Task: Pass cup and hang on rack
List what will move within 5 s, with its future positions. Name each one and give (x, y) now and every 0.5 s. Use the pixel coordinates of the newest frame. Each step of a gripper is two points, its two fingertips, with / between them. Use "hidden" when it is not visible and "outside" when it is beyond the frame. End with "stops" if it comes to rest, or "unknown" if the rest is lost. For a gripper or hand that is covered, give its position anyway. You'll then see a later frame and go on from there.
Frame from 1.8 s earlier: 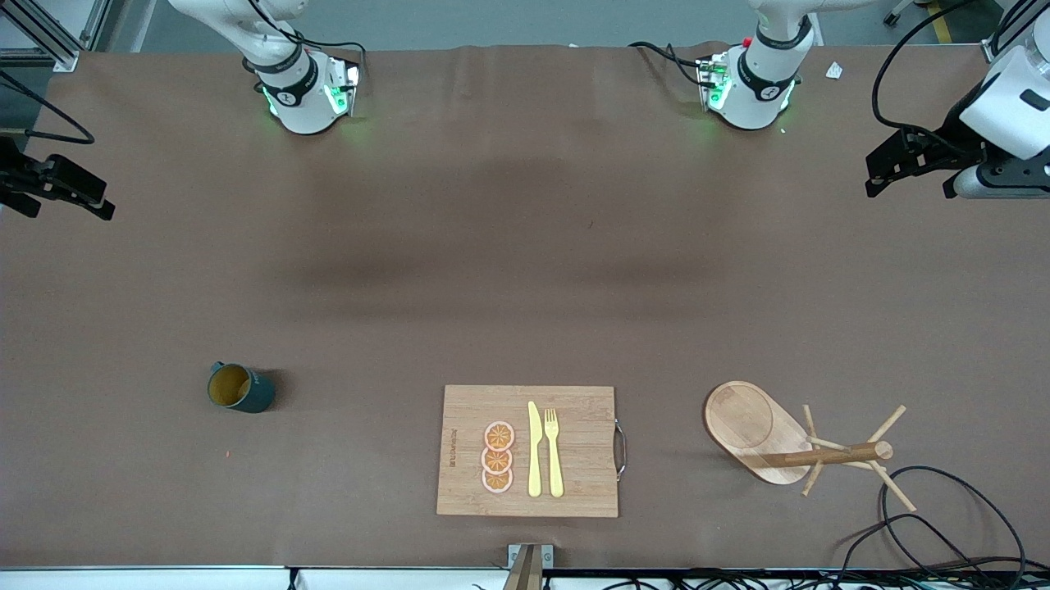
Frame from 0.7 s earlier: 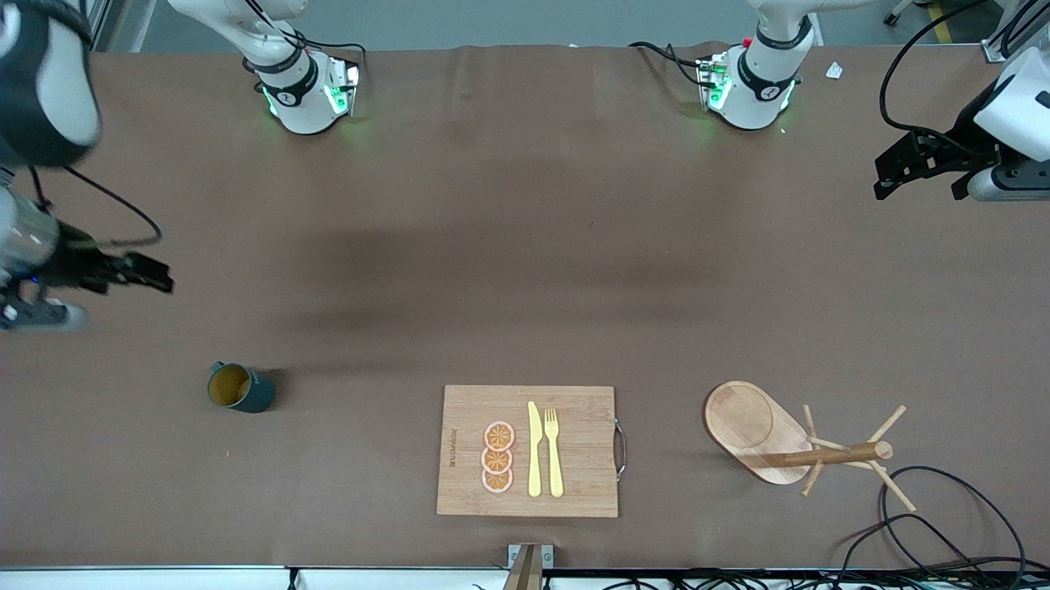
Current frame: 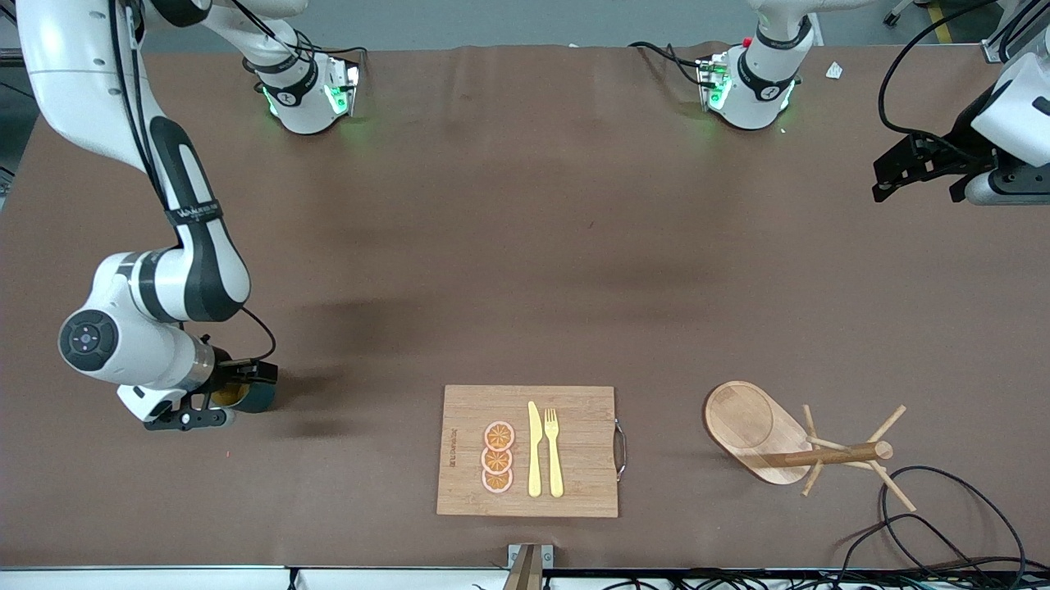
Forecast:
dark teal mug: (240, 388) (240, 388) (240, 390) (290, 385) (417, 349) (521, 325) (566, 314) stops
robot's left gripper: (878, 196)/(950, 196) (881, 194)/(953, 194) (879, 193)/(951, 193) (880, 193)/(951, 193) (881, 193)/(954, 193) (877, 193)/(949, 193) (874, 193)/(946, 194) (778, 199)/(846, 196) (730, 234)/(793, 226) (661, 249)/(719, 235) (580, 280)/(631, 256)
robot's right gripper: (223, 382)/(270, 379) (234, 386)/(262, 385) (246, 386)/(249, 386) (290, 387)/(292, 386) (425, 343)/(428, 343) (538, 313)/(541, 313) (580, 300)/(583, 300) (573, 304)/(596, 299) (545, 327)/(593, 319) (350, 390)/(404, 391) (199, 386)/(252, 392)

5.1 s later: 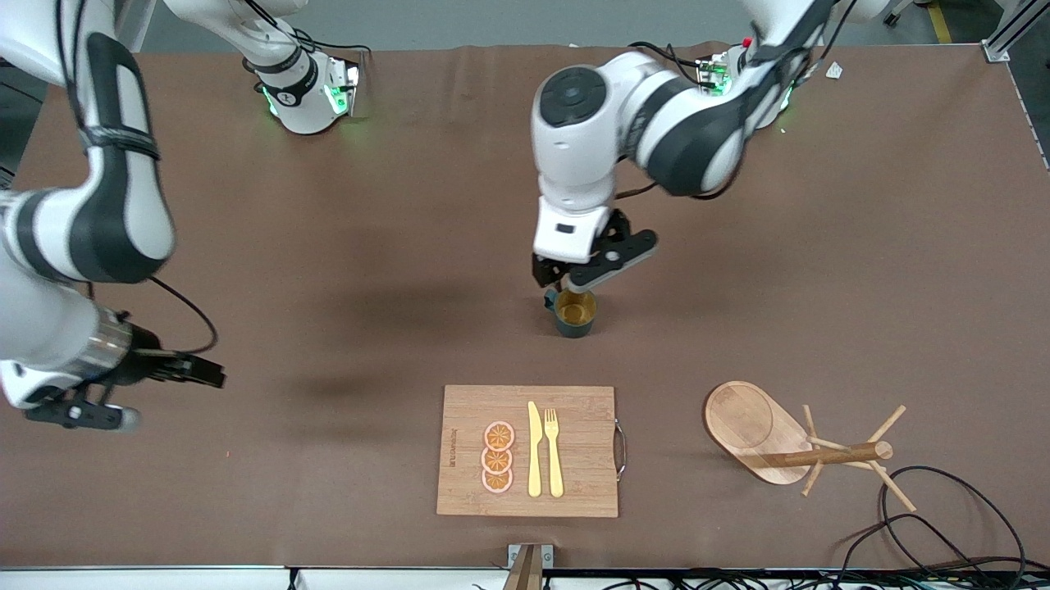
dark teal mug: (573, 311) (573, 311) (573, 311) (573, 311) (573, 311) (579, 315) (594, 325) (610, 334) (679, 378) (709, 400) (734, 417)
robot's left gripper: (559, 286)/(607, 260) (521, 295)/(558, 266) (525, 300)/(556, 269) (536, 310)/(562, 282) (541, 308)/(560, 288) (550, 304)/(557, 296) (547, 310)/(554, 303) (569, 324)/(576, 316) (652, 364)/(658, 354) (707, 414)/(708, 402) (738, 422)/(739, 411)
robot's right gripper: (166, 375)/(219, 381) (48, 295)/(111, 297) (22, 245)/(90, 246) (12, 245)/(81, 247) (18, 246)/(87, 247) (22, 246)/(90, 247) (23, 244)/(91, 245) stops

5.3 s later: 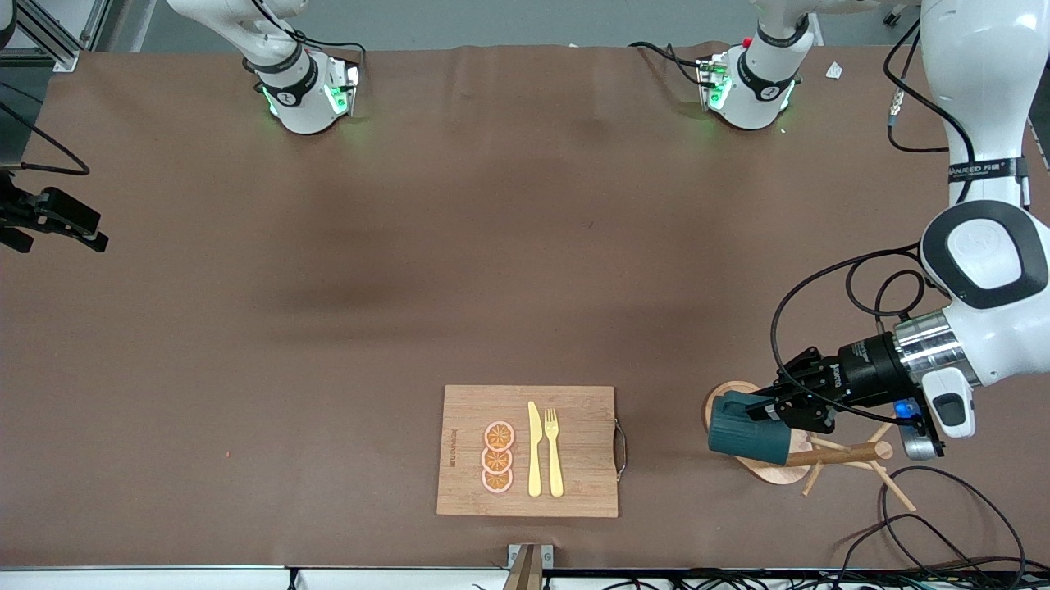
dark teal mug: (750, 429) (756, 435) (763, 441) (776, 440) (789, 440) (802, 439) (810, 441) stops
robot's left gripper: (750, 414)/(750, 404) (758, 425)/(756, 414) (769, 430)/(766, 419) (789, 430)/(786, 419) (805, 428)/(801, 417) (817, 432)/(812, 420) (826, 433)/(821, 422) (830, 434)/(825, 422) (832, 434)/(827, 422) (834, 435)/(827, 421) (852, 451)/(828, 403)

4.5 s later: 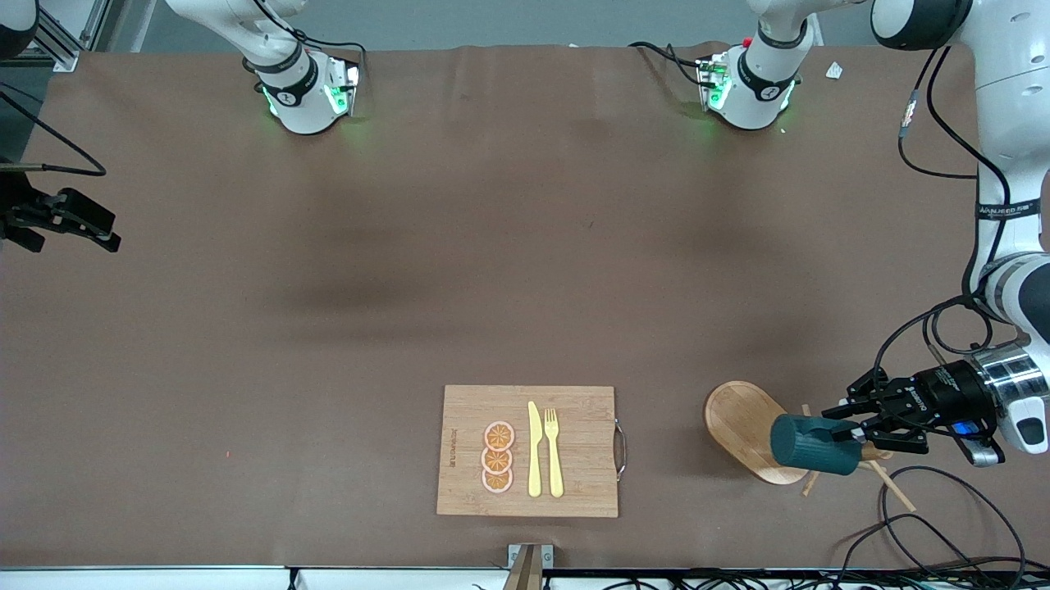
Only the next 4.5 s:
robot's left gripper: (834, 436)/(827, 421) (853, 452)/(829, 403) (848, 433)/(835, 387) (816, 383)/(833, 348) (802, 323)/(851, 299) (824, 270)/(886, 253) (898, 213)/(973, 209) (922, 160)/(1001, 158) (886, 154)/(961, 154) (880, 162)/(953, 162)

